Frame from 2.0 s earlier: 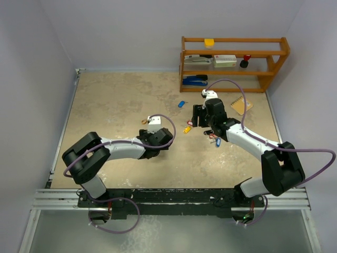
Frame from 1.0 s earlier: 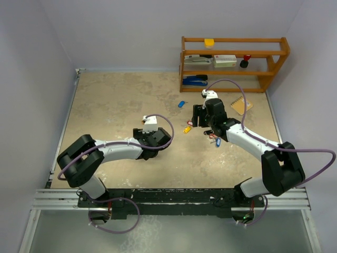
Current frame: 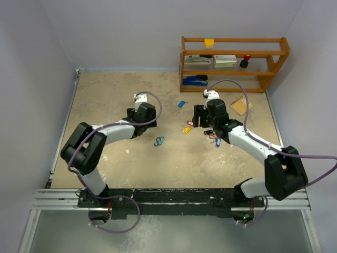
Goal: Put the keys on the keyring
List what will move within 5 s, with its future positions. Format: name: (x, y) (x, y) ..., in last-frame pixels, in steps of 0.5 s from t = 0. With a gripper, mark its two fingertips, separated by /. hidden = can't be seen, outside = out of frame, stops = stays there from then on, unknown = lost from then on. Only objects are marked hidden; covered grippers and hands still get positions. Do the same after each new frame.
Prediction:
robot's left gripper: (136, 122)/(151, 120) (140, 120)/(155, 120) (144, 120)/(159, 120) (146, 122)/(160, 122) (146, 123)/(160, 123) (141, 124)/(155, 124) (141, 122)/(154, 122) (146, 121)/(154, 121) (148, 121)/(153, 122) (146, 121)/(153, 121) (145, 121)/(153, 121)

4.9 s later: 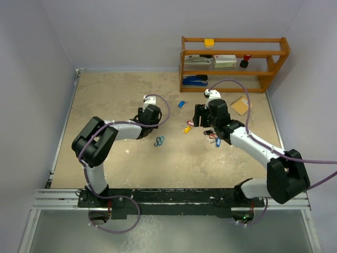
key with yellow tag: (187, 130) (187, 130) (187, 130) (187, 130) (187, 130) (187, 130) (187, 130) (187, 130) hidden hidden (180, 132)
robot's left gripper: (145, 121)/(154, 121) (145, 121)/(153, 121) (146, 121)/(153, 121) (150, 120)/(152, 120) (148, 123)/(149, 123) (149, 115)/(150, 115) (149, 119)/(150, 119) stops
robot's right gripper: (194, 119)/(206, 117) (194, 118)/(206, 117) (194, 118)/(206, 117) (194, 118)/(206, 117) (194, 119)/(206, 117) (189, 120)/(200, 118) (186, 125)/(196, 123) (183, 128)/(193, 126) (178, 128)/(188, 126) (170, 132)/(179, 128) (171, 130)/(181, 127)

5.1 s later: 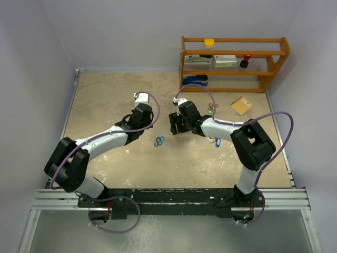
key with yellow tag: (180, 132) (179, 132) (175, 132) (172, 133) (170, 134) (170, 134) (171, 134) hidden (171, 130) (169, 126) (168, 124)
robot's left gripper: (147, 119)/(148, 119) (146, 119)/(147, 119) (146, 119)/(147, 119) (145, 119)/(146, 119) (145, 119)/(146, 119) (145, 119)/(146, 119) (145, 119)/(145, 119) (144, 119)/(145, 119) (144, 119)/(145, 119) (149, 118)/(150, 118) (154, 118)/(155, 118)
robot's right gripper: (171, 130)/(181, 127) (170, 130)/(180, 127) (164, 136)/(173, 131) (168, 131)/(176, 127) (170, 129)/(175, 126) (169, 132)/(173, 129) (169, 131)/(172, 129) (172, 129)/(172, 129) (172, 123)/(172, 123) (167, 124)/(167, 124) (166, 119)/(166, 119)

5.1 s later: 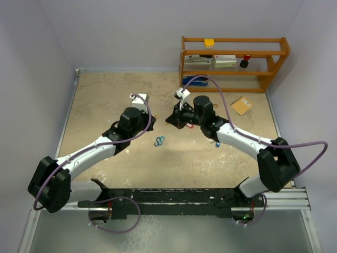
orange carabiner keyring: (155, 117) (159, 119) (161, 120) (162, 121) (163, 123) (165, 123) (169, 124) (187, 128) (199, 134) (197, 138) (196, 138)
key with yellow tag: (168, 124) (166, 125) (165, 126) (164, 125) (166, 125) (168, 124) (172, 123) (190, 127) (201, 136) (202, 141) (201, 142)
robot's left gripper: (155, 119)/(156, 119) (158, 120)/(159, 121) (161, 121)/(161, 121) (161, 122)/(162, 122) (162, 123)/(162, 123) (162, 123)/(163, 123) (157, 121)/(165, 124) (142, 117)/(154, 117) stops
robot's right gripper: (166, 120)/(166, 120) (163, 123)/(163, 123) (163, 123)/(163, 123) (163, 123)/(163, 123) (164, 121)/(164, 121) (166, 119)/(166, 119) (168, 119)/(168, 119) (188, 121)/(188, 121) (202, 131)/(202, 131) (204, 131)/(204, 131) (199, 134)/(205, 133)

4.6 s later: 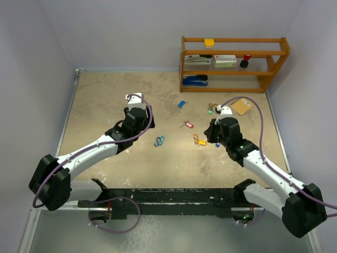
robot's left gripper: (140, 117)/(152, 117) (140, 118)/(153, 117) (143, 127)/(155, 126) (149, 139)/(160, 140) (151, 141)/(162, 142) (152, 141)/(161, 142) (153, 140)/(161, 141) (154, 140)/(161, 140) (156, 140)/(158, 140) (157, 139)/(157, 139) (151, 135)/(152, 135)
robot's right gripper: (205, 131)/(205, 131) (195, 131)/(202, 131) (189, 124)/(197, 123) stops

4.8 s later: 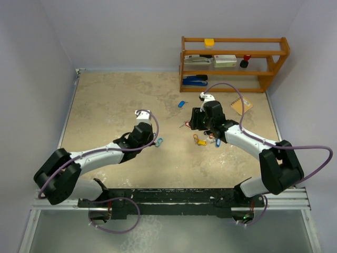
key with red tag: (187, 125) (187, 125) (187, 125) (187, 125) (184, 126) hidden hidden (178, 124) stops
robot's right gripper: (189, 123)/(197, 123) (189, 124)/(197, 123) (184, 120)/(192, 119) (183, 121)/(193, 121) (180, 123)/(189, 122) (169, 130)/(177, 129) (176, 126)/(185, 125) (180, 123)/(189, 122) (174, 121)/(182, 119) (174, 122)/(181, 121) (175, 124)/(182, 123)

